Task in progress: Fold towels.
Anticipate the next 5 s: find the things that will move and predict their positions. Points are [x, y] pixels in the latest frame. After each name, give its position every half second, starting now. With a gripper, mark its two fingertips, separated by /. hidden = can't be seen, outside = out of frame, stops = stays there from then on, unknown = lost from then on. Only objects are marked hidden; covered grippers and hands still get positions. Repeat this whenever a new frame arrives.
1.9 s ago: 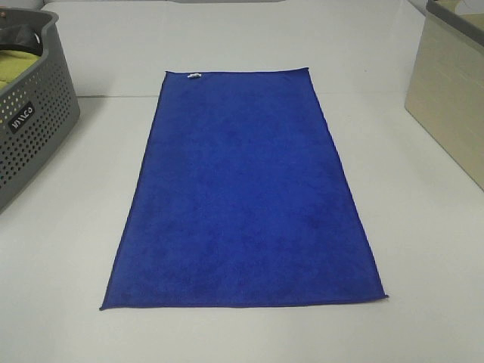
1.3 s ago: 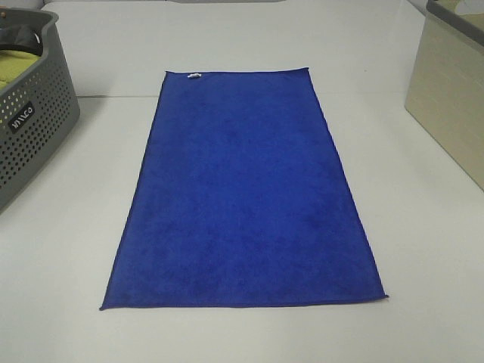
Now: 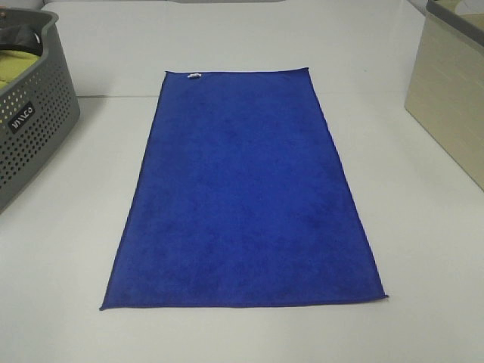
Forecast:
left gripper: outside outside outside outside outside outside outside outside [120, 245]/[77, 268] [135, 248]/[95, 272] [165, 247]/[124, 266]
right gripper: outside outside outside outside outside outside outside outside [382, 249]/[433, 260] [367, 253]/[412, 267] [355, 255]/[387, 270]

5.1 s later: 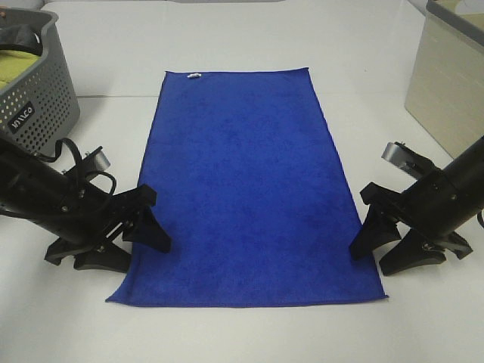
blue towel: [242, 189] [243, 190] [243, 192] [247, 221] [250, 210] [247, 172] [242, 148] [239, 133] [238, 132] [238, 138] [238, 141]
left gripper: [169, 247]/[129, 265] [153, 251]/[130, 264] [138, 256]/[131, 263] [114, 299]/[110, 306] [116, 275]/[113, 283] [158, 165]/[155, 170] [166, 99]/[163, 103] [166, 70]/[163, 74] [167, 70]/[164, 75] [178, 83]/[162, 87] [185, 105]/[150, 111]
right gripper: [353, 255]/[383, 271] [360, 259]/[378, 270] [366, 264]/[373, 270] [395, 303]/[400, 310] [415, 273]/[420, 281] [378, 138]/[381, 143] [349, 100]/[352, 104] [331, 84]/[334, 88] [319, 86]/[322, 91] [310, 95]/[324, 101] [313, 108]/[342, 115]

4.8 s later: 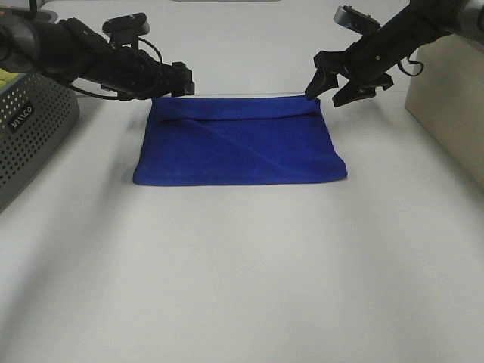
blue towel: [238, 141] [238, 141] [238, 141] [238, 141] [238, 144] [242, 161] [249, 182] [248, 159] [248, 153] [248, 154] [236, 151]
left gripper: [188, 93]/[157, 98] [180, 124]/[140, 132] [175, 150]/[128, 162] [176, 162]/[136, 172] [163, 174]/[153, 175] [148, 187]/[144, 187] [144, 192]/[140, 192] [167, 143]/[162, 143] [189, 126]/[155, 133] [190, 135]/[143, 142] [175, 128]/[137, 133]
right gripper: [308, 97]/[335, 104] [322, 124]/[352, 131] [329, 147]/[360, 156] [316, 159]/[344, 167] [322, 170]/[329, 170] [342, 191]/[347, 190] [355, 220]/[360, 219] [341, 162]/[346, 161] [321, 149]/[349, 154] [313, 150]/[354, 160] [312, 149]/[355, 160]

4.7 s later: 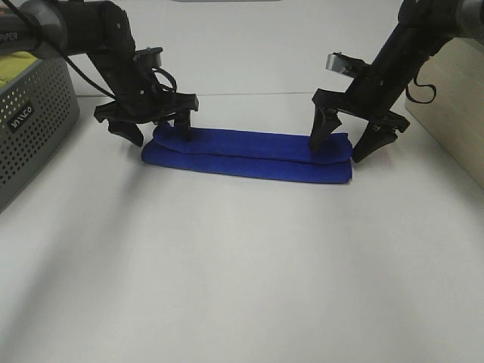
blue towel: [248, 154] [231, 150] [213, 147] [198, 144] [218, 149] [232, 152] [239, 150] [241, 150] stops
left gripper: [188, 139]/[141, 145] [168, 123]/[135, 127] [148, 106]/[129, 109] [133, 92]/[128, 93] [192, 110]/[186, 111] [237, 117]/[227, 120] [255, 90]/[230, 103] [226, 59]/[196, 79] [196, 46]/[167, 66] [195, 47]/[166, 67] [196, 54]/[166, 74]
right gripper: [312, 149]/[355, 160] [312, 149]/[355, 160] [312, 150]/[355, 160] [311, 150]/[354, 160] [308, 148]/[351, 160] [305, 141]/[348, 154] [301, 113]/[344, 128] [245, 89]/[285, 111] [204, 108]/[244, 129] [241, 134]/[282, 147] [272, 149]/[314, 154]

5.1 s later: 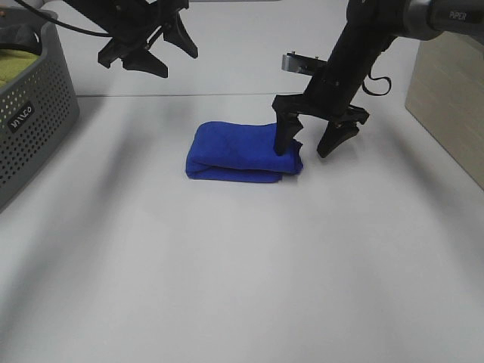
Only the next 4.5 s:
left gripper: [197, 57]/[166, 76] outside outside [47, 20]/[36, 24] outside outside outside outside outside outside
right gripper: [279, 154]/[321, 156] [325, 135]/[378, 135] [370, 115]/[435, 114] [415, 115]/[482, 108] outside outside outside outside outside outside

